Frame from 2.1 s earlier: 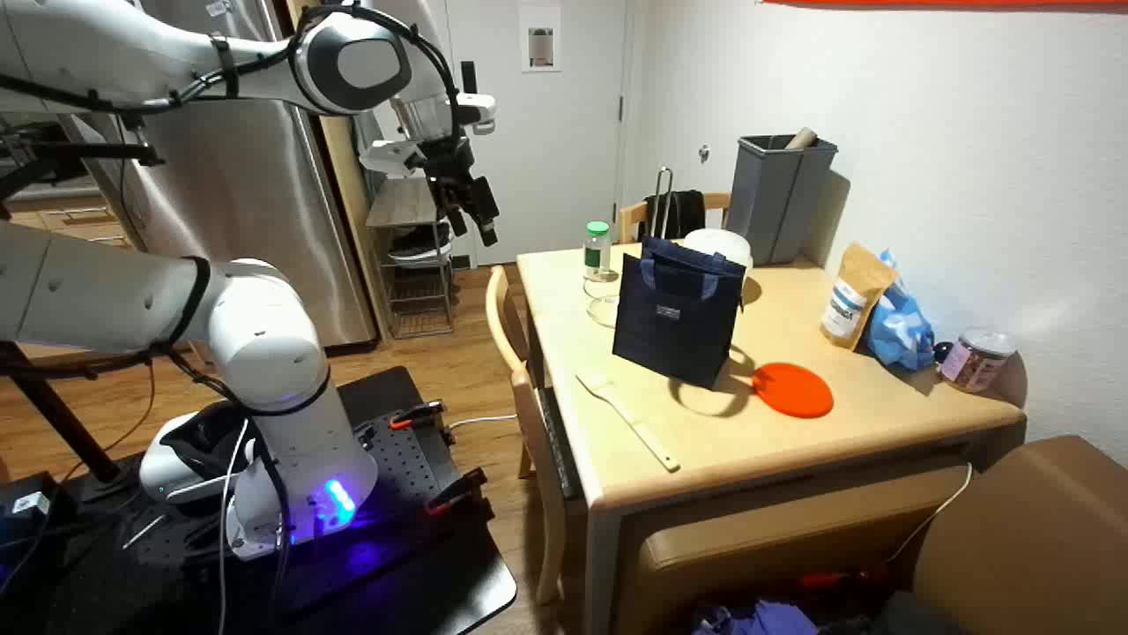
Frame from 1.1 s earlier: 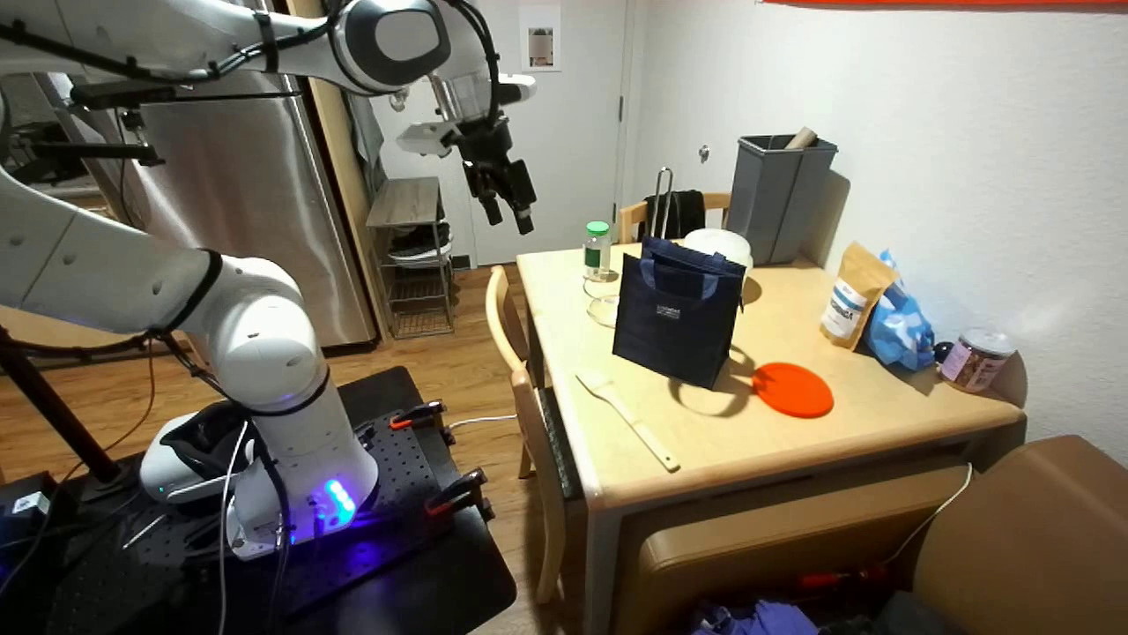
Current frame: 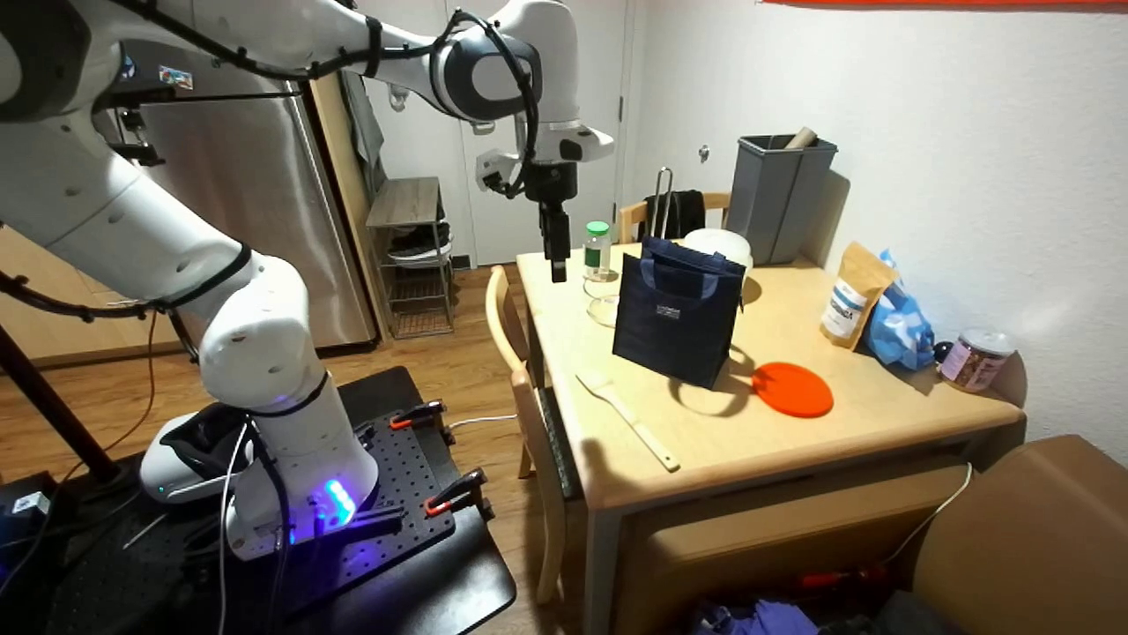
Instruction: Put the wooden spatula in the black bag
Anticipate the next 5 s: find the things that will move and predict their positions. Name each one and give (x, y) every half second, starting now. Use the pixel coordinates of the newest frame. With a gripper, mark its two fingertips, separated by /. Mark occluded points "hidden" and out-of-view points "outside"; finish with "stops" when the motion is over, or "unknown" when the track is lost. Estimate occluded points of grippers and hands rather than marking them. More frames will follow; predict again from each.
gripper: (562, 280)/(552, 259) (562, 316)/(573, 292) (558, 353)/(577, 328) (554, 353)/(566, 327) (577, 351)/(602, 326) (617, 399)/(652, 377) (615, 420)/(653, 404) (596, 406)/(632, 394) (589, 406)/(626, 396) (596, 412)/(622, 406) (609, 410)/(618, 408)

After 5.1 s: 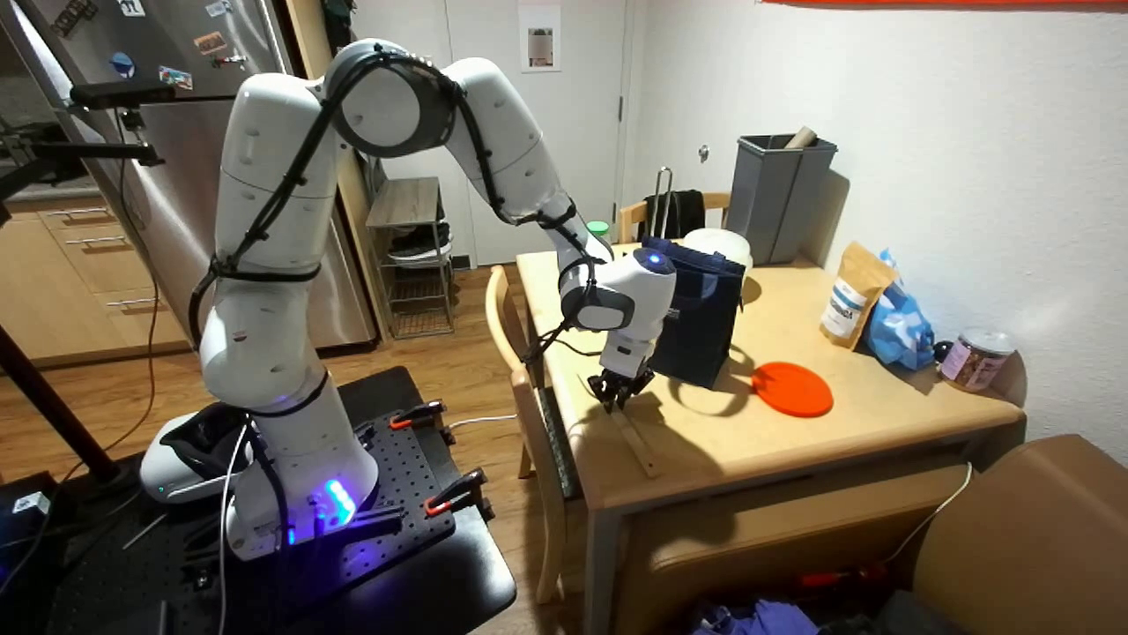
wooden spatula: (619, 420) (620, 417) (631, 370) (634, 336) (634, 305) (649, 289) (664, 252) (679, 216) (707, 204) (730, 216) (728, 226)
gripper: (609, 410)/(618, 408) (608, 409)/(617, 406) (618, 366)/(627, 362) (621, 317)/(629, 312) (619, 302)/(627, 296) (628, 287)/(637, 281) (644, 254)/(651, 247) (662, 222)/(667, 214) (690, 215)/(695, 207) (715, 227)/(720, 219) (712, 241)/(717, 233)

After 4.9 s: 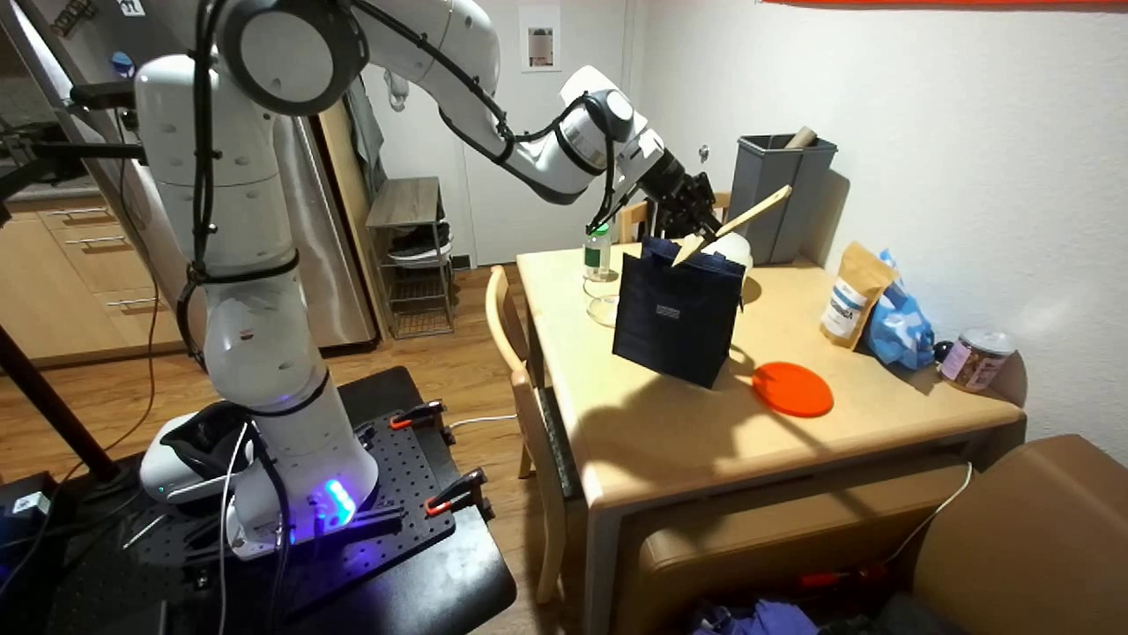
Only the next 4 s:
wooden spatula: (730, 226) (718, 227) (691, 224) (680, 230) (675, 239) (670, 249) (665, 260) (660, 271) (656, 282)
gripper: (713, 239)/(718, 231) (700, 245)/(704, 237) (673, 240)/(676, 233) (664, 245)/(667, 238) (658, 266)/(660, 260) (655, 270)/(657, 264) (654, 272)/(657, 264) (649, 274)/(657, 252) (651, 247)/(660, 221)

